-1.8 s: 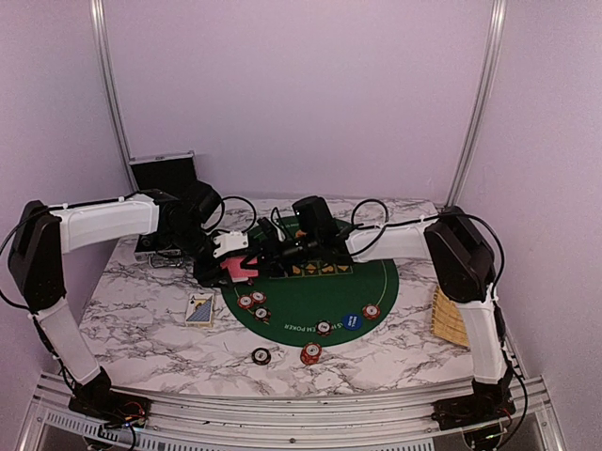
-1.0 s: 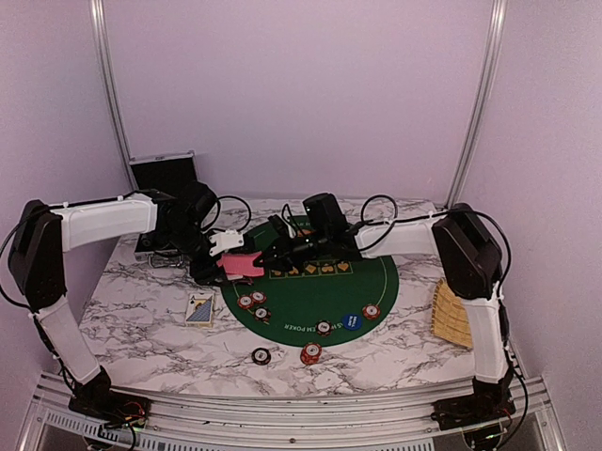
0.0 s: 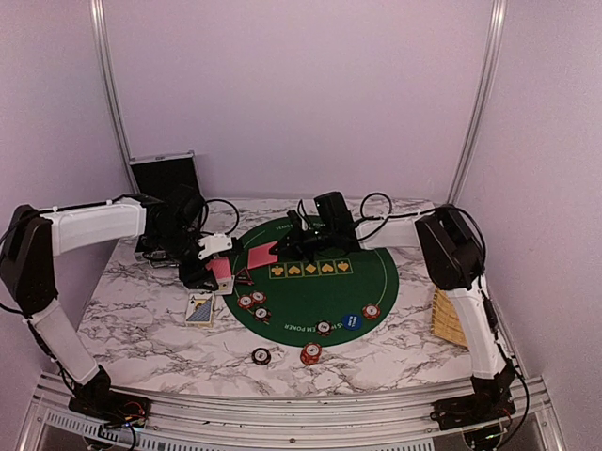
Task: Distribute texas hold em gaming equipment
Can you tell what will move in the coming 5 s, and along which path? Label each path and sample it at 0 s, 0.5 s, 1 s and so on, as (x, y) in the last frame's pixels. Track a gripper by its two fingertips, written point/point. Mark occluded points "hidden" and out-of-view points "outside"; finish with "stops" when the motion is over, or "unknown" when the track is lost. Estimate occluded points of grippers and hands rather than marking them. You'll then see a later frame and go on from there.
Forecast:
deck of red-backed cards: (220, 270) (217, 269) (212, 267) (204, 262) (198, 261) (196, 259) (202, 254) (215, 255) (228, 258) (239, 261) (239, 261)
red-backed playing card: (219, 268) (216, 267) (211, 265) (203, 260) (197, 259) (195, 257) (201, 252) (214, 253) (227, 257) (239, 259) (241, 259)
ten of clubs card: (220, 286) (220, 286) (220, 286) (218, 287) (208, 288) (196, 288) (191, 287) stops
robot's left gripper: (213, 268)/(216, 288) (210, 265)/(213, 286) (205, 265)/(209, 285) (197, 260)/(201, 280) (191, 259)/(196, 280) (190, 258)/(194, 279) (195, 254)/(199, 274) (212, 255)/(215, 276) (223, 257)/(225, 277) (233, 260)/(235, 281) (235, 259)/(237, 281)
robot's right gripper: (272, 252)/(272, 252) (269, 256)/(271, 257) (268, 251)/(286, 259) (224, 274)/(240, 277) (220, 284)/(236, 286) (204, 292)/(216, 295) (234, 256)/(248, 262) (235, 254)/(246, 266) (235, 252)/(244, 267) (230, 257)/(240, 272) (229, 258)/(240, 272)

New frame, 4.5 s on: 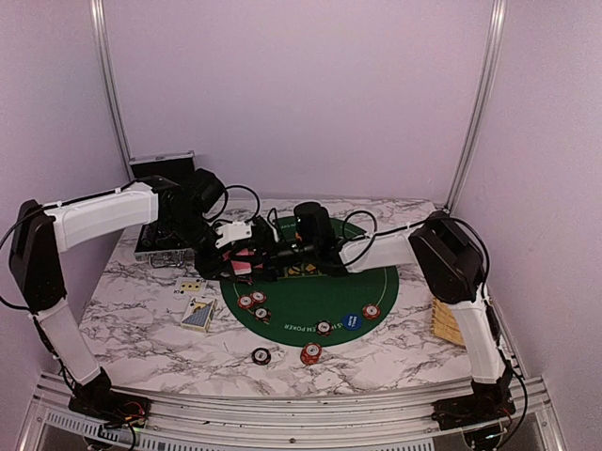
red-backed playing card: (239, 259) (241, 259) (243, 259) (245, 259) (246, 258) (251, 256) (290, 231) (329, 209) (333, 223) stops
robot's right gripper: (230, 257)/(240, 272) (229, 258)/(240, 272) (237, 256)/(246, 267) (243, 257)/(252, 266) (249, 258)/(255, 263) (259, 256)/(259, 256) (288, 241)/(288, 241) (339, 202)/(339, 202) (340, 221)/(340, 221) (339, 218)/(349, 226) (352, 217)/(371, 228)

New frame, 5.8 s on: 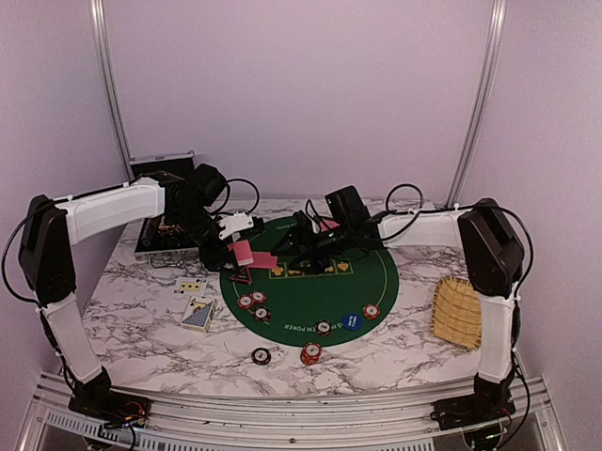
deck of red-backed cards: (241, 253) (247, 255) (252, 257) (258, 260) (257, 261) (256, 261) (255, 260) (254, 262) stops
red-backed playing card: (240, 251) (246, 253) (252, 255) (259, 258) (264, 259) (265, 259) (264, 258) (267, 259) (302, 264) (323, 288) (334, 301)
robot's left gripper: (234, 253)/(238, 273) (238, 257)/(242, 277) (244, 258)/(247, 278) (251, 260)/(253, 281) (251, 260)/(253, 281) (250, 260)/(251, 281) (249, 259)/(250, 281) (248, 260)/(249, 282) stops
robot's right gripper: (273, 252)/(290, 266) (257, 249)/(270, 266) (251, 250)/(262, 268) (240, 258)/(252, 274) (254, 256)/(265, 270) (259, 258)/(270, 272) (266, 252)/(271, 260) (274, 257)/(275, 258) (311, 259)/(311, 259) (328, 284)/(328, 284) (341, 297)/(341, 297)

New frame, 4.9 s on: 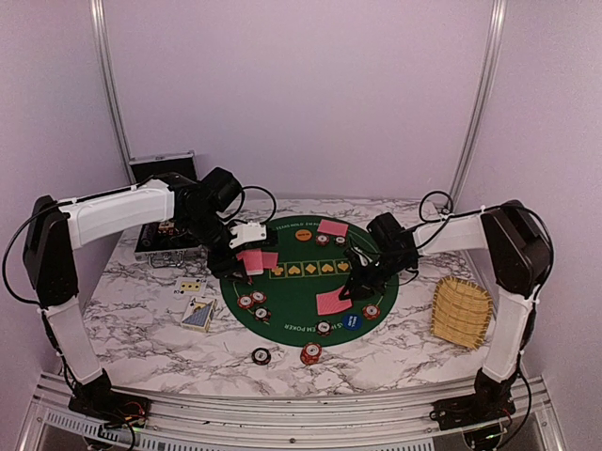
deck of red-backed cards: (250, 262) (250, 263) (250, 264) (252, 258) (254, 255) (258, 252) (260, 253) (258, 255) (256, 256) (252, 258) (241, 258)
red-backed playing card: (249, 260) (249, 261) (249, 262) (251, 256) (254, 253) (258, 251) (260, 251) (264, 252) (264, 254) (262, 256) (277, 252)
robot's left gripper: (245, 260)/(246, 281) (245, 260)/(245, 282) (244, 262)/(245, 284) (246, 257)/(248, 278) (248, 254)/(250, 276) (252, 251)/(254, 273) (252, 252)/(254, 273) (250, 254)/(253, 275) (247, 255)/(249, 276) (243, 256)/(246, 277) (232, 258)/(236, 278)
robot's right gripper: (340, 298)/(340, 298) (342, 293)/(353, 295) (333, 274)/(357, 280) (289, 250)/(307, 266) (268, 244)/(283, 263) (251, 246)/(264, 265) (246, 250)/(259, 266) (257, 249)/(267, 261) (264, 249)/(269, 254) (273, 251)/(273, 252) (288, 244)/(288, 244)

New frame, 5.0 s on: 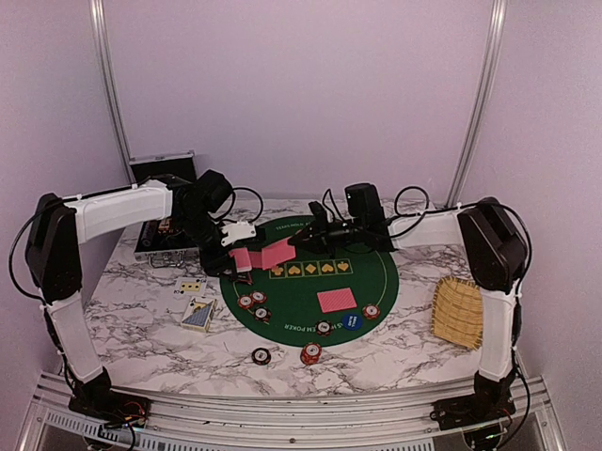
red-backed playing card: (278, 252) (275, 234) (261, 249) (259, 256) stops
red-backed playing card: (239, 256) (233, 254) (233, 255) (234, 254) (237, 253) (240, 251) (244, 250) (249, 250) (251, 252) (256, 253) (257, 253)
robot's left gripper: (231, 258)/(235, 278) (225, 256)/(229, 276) (226, 257)/(230, 276) (227, 257)/(231, 276) (228, 257)/(231, 277) (234, 252)/(238, 273) (238, 251)/(242, 272) stops
robot's right gripper: (290, 242)/(290, 242) (288, 228)/(288, 228) (269, 244)/(269, 244) (267, 247)/(275, 254) (275, 230)/(291, 242) (263, 241)/(277, 256) (253, 243)/(263, 260) (238, 247)/(249, 264) (239, 251)/(248, 265) (251, 249)/(259, 262) (258, 251)/(263, 260)

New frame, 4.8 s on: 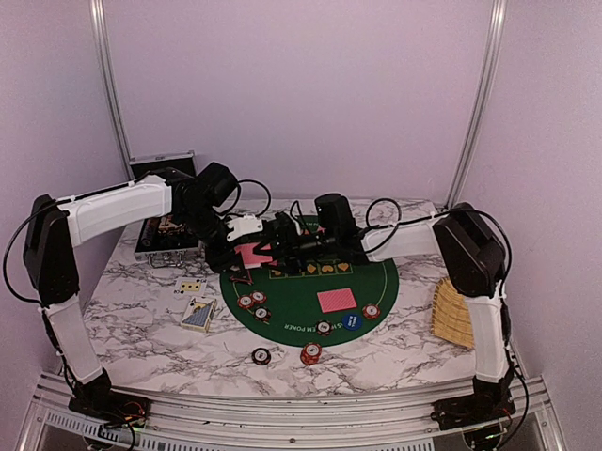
red-backed playing card: (256, 253) (258, 253) (265, 248) (310, 228) (346, 212) (342, 219) (338, 225) stops
robot's right gripper: (256, 251)/(264, 264) (260, 252)/(262, 255) (271, 246)/(271, 246) (322, 217)/(322, 217) (350, 215)/(350, 215) (347, 213)/(348, 214) (344, 222)/(349, 228) (348, 217)/(363, 228) (330, 206)/(350, 219) (272, 243)/(288, 258) (255, 245)/(268, 261)

